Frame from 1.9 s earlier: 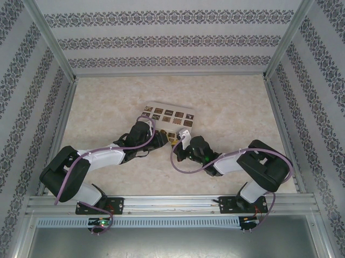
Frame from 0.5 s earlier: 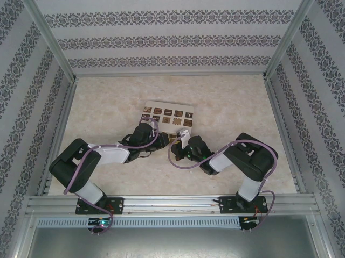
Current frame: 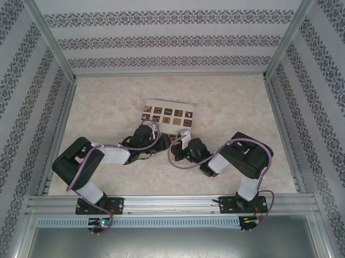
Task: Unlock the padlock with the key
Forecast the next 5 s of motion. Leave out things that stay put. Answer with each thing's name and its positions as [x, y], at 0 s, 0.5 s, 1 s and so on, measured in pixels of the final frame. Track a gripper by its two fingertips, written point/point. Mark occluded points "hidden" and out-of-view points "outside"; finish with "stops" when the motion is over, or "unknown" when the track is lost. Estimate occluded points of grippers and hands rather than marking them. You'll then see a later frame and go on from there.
robot's left gripper: [167, 145]/[172, 143] [159, 142]/[166, 140] [154, 145]/[161, 141] [155, 146]/[160, 142] [159, 147]/[164, 142] [164, 145]/[166, 140] [166, 142]/[168, 138] [167, 139]/[168, 137] [167, 138]/[167, 138] [164, 139]/[164, 138] [161, 139]/[161, 139]
robot's right gripper: [171, 145]/[171, 145] [171, 145]/[171, 145] [170, 146]/[170, 146] [169, 147]/[169, 147] [169, 146]/[169, 146] [169, 146]/[169, 146] [169, 145]/[169, 145] [170, 145]/[170, 145] [170, 144]/[170, 144] [175, 144]/[178, 144] [179, 143]/[187, 138]

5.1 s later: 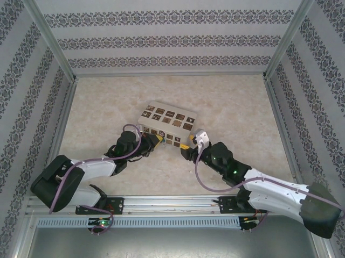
robot's right gripper: [181, 145]/[189, 138] [180, 152]/[187, 141] [174, 153]/[179, 143] [169, 152]/[172, 145] [166, 152]/[168, 147] [165, 151]/[167, 147] [164, 149]/[165, 146] [165, 147]/[166, 145] stops

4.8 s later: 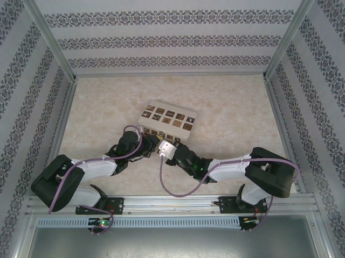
beige box with picture squares: [167, 124] [167, 123] [167, 122] [166, 122] [166, 123] [168, 127] [171, 128] stops
small blue padlock: [163, 140] [163, 140] [163, 139] [164, 139] [165, 141] [169, 145] [176, 148] [176, 149] [176, 150] [174, 151] [171, 152]
small silver key: hidden hidden hidden hidden hidden hidden [178, 152] [178, 154] [178, 155] [174, 156] [168, 156]
robot's left gripper: [162, 140]/[162, 140] [161, 140]/[161, 140] [161, 139]/[161, 139] [161, 141]/[162, 139] [160, 143]/[162, 139] [145, 139]/[150, 135] [141, 141]/[147, 138] [141, 140]/[147, 137] [141, 140]/[147, 137] [140, 140]/[148, 137] [137, 140]/[149, 136]
robot's right gripper: [164, 144]/[164, 144] [164, 144]/[164, 144] [163, 143]/[163, 143] [163, 144]/[163, 144] [164, 145]/[164, 145] [172, 149]/[172, 149] [180, 151]/[180, 151] [180, 156]/[180, 156] [179, 157]/[179, 157] [179, 157]/[181, 157] [179, 151]/[187, 153]

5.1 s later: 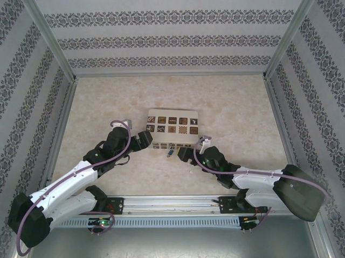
beige box with picture squares: [172, 129] [172, 129] [172, 129] [172, 128] [171, 128] [167, 127] stops
robot's left gripper: [136, 140]/[150, 135] [133, 135]/[146, 129] [142, 134]/[152, 129] [147, 135]/[154, 131] [147, 139]/[154, 136] [146, 145]/[154, 143] [146, 147]/[154, 144] [139, 143]/[148, 140] [149, 136]/[156, 133] [155, 131]/[161, 129] [155, 131]/[161, 130]
robot's right gripper: [179, 149]/[190, 151] [178, 149]/[189, 151] [176, 148]/[188, 150] [176, 146]/[187, 148] [176, 143]/[189, 143] [174, 138]/[186, 136] [172, 137]/[183, 134] [178, 138]/[189, 135] [180, 139]/[189, 138] [177, 143]/[185, 143] [174, 143]/[181, 143]

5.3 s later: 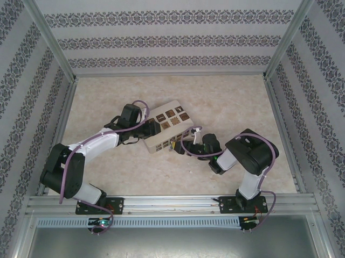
small blue padlock: [172, 146] [172, 146] [171, 146] [171, 145] [171, 145] [171, 145] [172, 144] [173, 142] [174, 140] [177, 137] [183, 136]
small silver key: [170, 150] [170, 150] [170, 150] [169, 149] [169, 149] [170, 149] [170, 148] [171, 147] [172, 144] [176, 141] [180, 140]
robot's right gripper: [173, 144]/[179, 143] [171, 141]/[177, 141] [169, 141]/[174, 140] [168, 142]/[172, 141] [169, 142]/[173, 141] [171, 142]/[173, 142] [174, 141]/[174, 141] [175, 140]/[175, 140] [177, 137]/[177, 137] [181, 135]/[181, 135] [186, 132]/[186, 132]

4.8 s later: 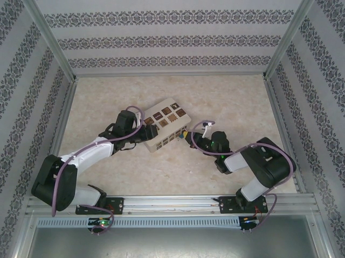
small blue padlock: [181, 135] [186, 137] [192, 143] [198, 154] [197, 166] [196, 171] [193, 174] stops
small silver key: [178, 139] [183, 141] [191, 148] [196, 160] [197, 173] [196, 177] [194, 179] stops
robot's left gripper: [151, 134]/[158, 132] [142, 132]/[152, 131] [130, 122]/[146, 128] [132, 127]/[147, 140] [132, 132]/[146, 145] [129, 131]/[144, 144] stops
robot's right gripper: [185, 133]/[185, 133] [189, 134]/[189, 134] [194, 140]/[194, 140] [199, 151]/[199, 151] [198, 163]/[198, 163] [196, 168]/[196, 168] [194, 171]/[194, 171] [193, 171]/[193, 171] [192, 171]/[193, 171] [192, 166]/[197, 166] [202, 145]/[215, 142]

